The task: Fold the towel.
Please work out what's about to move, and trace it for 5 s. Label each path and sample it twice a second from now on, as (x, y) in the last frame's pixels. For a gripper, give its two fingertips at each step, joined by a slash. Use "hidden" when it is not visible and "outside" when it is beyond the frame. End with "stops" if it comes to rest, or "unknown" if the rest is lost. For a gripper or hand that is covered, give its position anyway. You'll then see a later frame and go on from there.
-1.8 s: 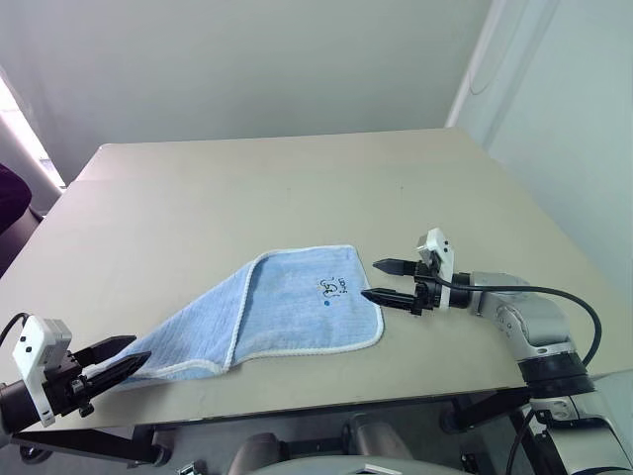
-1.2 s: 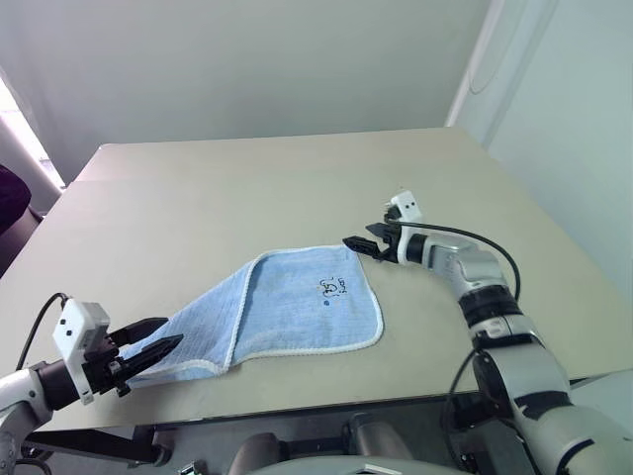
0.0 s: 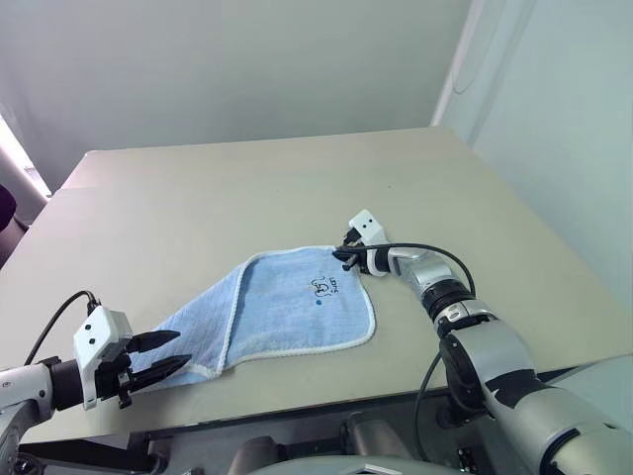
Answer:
light blue towel: (253, 315) (253, 315) (253, 315) (251, 316) (250, 317) (249, 317) (228, 309) (239, 223) (270, 183) (278, 256) (278, 293)
left gripper: (181, 333)/(193, 356) (201, 352)/(206, 369) (213, 360)/(216, 372) (203, 366)/(205, 384) (205, 380)/(206, 401) (195, 382)/(197, 393) (121, 277)/(128, 280) (104, 172)/(110, 174) (126, 170)/(133, 172) (134, 276)/(141, 279) (132, 308)/(140, 312)
right gripper: (336, 249)/(331, 253) (335, 250)/(331, 253) (335, 250)/(331, 253) (334, 250)/(330, 253) (333, 250)/(329, 253) (332, 250)/(328, 253) (339, 217)/(332, 221) (365, 148)/(358, 151) (397, 127)/(390, 130) (416, 228)/(409, 232) (420, 273)/(413, 278)

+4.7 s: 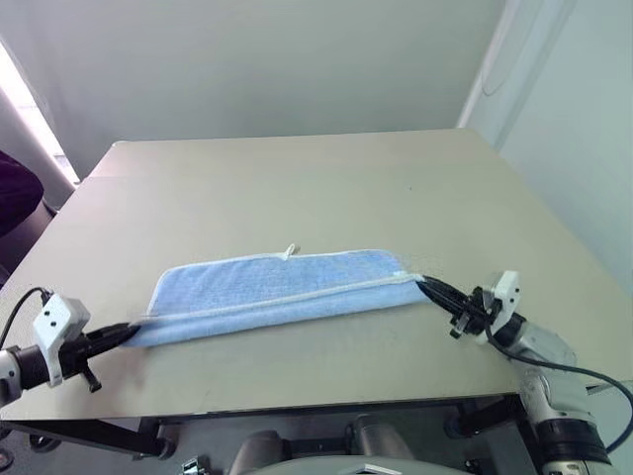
light blue towel: (278, 292) (278, 293) (277, 283) (279, 282) (281, 281) (275, 280) (267, 279) (260, 279) (267, 277) (369, 276) (331, 282)
left gripper: (135, 323)/(141, 327) (131, 299)/(139, 303) (148, 265)/(156, 268) (139, 249)/(156, 256) (137, 239)/(162, 250) (201, 267)/(221, 283) (211, 274)/(229, 290) (211, 275)/(229, 291) (210, 264)/(228, 278) (201, 267)/(221, 280) (201, 273)/(223, 285)
right gripper: (422, 276)/(415, 281) (418, 270)/(411, 276) (397, 245)/(390, 249) (414, 230)/(397, 232) (425, 235)/(407, 231) (414, 296)/(405, 282) (402, 287)/(390, 268) (382, 276)/(367, 255) (381, 261)/(376, 258) (482, 255)/(476, 253) (377, 275)/(370, 275)

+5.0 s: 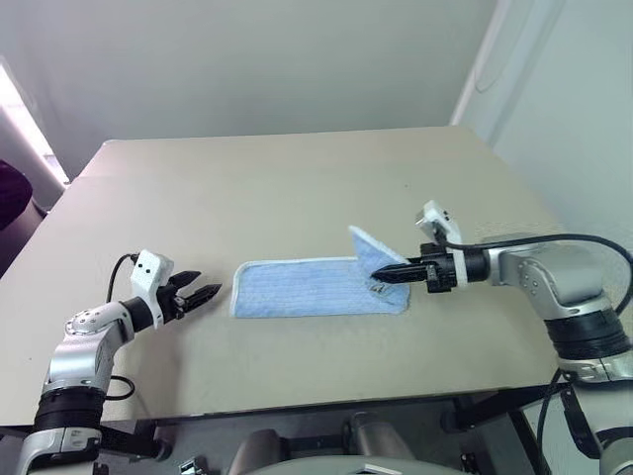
light blue towel: (331, 282) (327, 285) (322, 287) (319, 287) (315, 287) (326, 288) (338, 290) (336, 292) (259, 294) (259, 292) (285, 289)
left gripper: (201, 273)/(223, 285) (197, 278)/(218, 291) (189, 278)/(211, 290) (186, 281)/(209, 293) (191, 289)/(217, 303) (230, 290)/(250, 298) (256, 292)/(271, 296) (265, 302)/(275, 304) (189, 305)/(197, 306) (214, 290)/(221, 291) (275, 284)/(282, 286)
right gripper: (377, 275)/(370, 275) (341, 290)/(334, 292) (345, 236)/(337, 249) (331, 260)/(320, 283) (330, 267)/(315, 288) (328, 248)/(311, 259) (334, 246)/(314, 256) (342, 243)/(321, 251) (352, 240)/(332, 248) (355, 248)/(334, 255) (365, 257)/(344, 262)

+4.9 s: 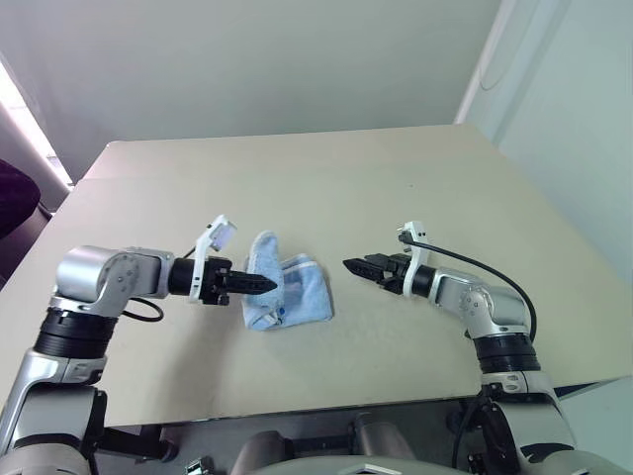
left gripper: (270, 284)/(277, 286) (297, 285)/(304, 287) (297, 285)/(304, 286) (301, 267)/(315, 278) (280, 227)/(298, 250) (252, 244)/(266, 277) (273, 274)/(284, 309) (281, 277)/(293, 312) (281, 271)/(294, 304) (294, 268)/(310, 299) (279, 255)/(298, 286)
right gripper: (363, 256)/(342, 261) (373, 262)/(350, 266) (375, 264)/(352, 267) (378, 261)/(354, 264) (381, 257)/(357, 259) (384, 254)/(360, 256) (388, 252)/(362, 256) (391, 252)/(365, 257) (390, 250)/(365, 256) (386, 251)/(361, 258) (356, 267)/(339, 268)

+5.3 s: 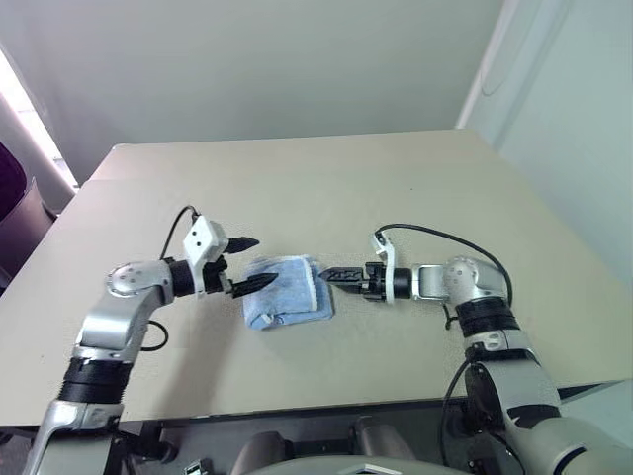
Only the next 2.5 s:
light blue towel: (287, 291) (281, 292) (277, 293) (280, 259) (292, 198) (311, 232)
left gripper: (260, 241)/(279, 274) (248, 268)/(266, 303) (244, 271)/(263, 306) (225, 266)/(247, 298) (191, 256)/(217, 285) (179, 264)/(208, 292)
right gripper: (327, 282)/(318, 275) (308, 289)/(297, 283) (298, 292)/(288, 289) (301, 260)/(294, 257) (311, 200)/(305, 196) (327, 242)/(319, 235)

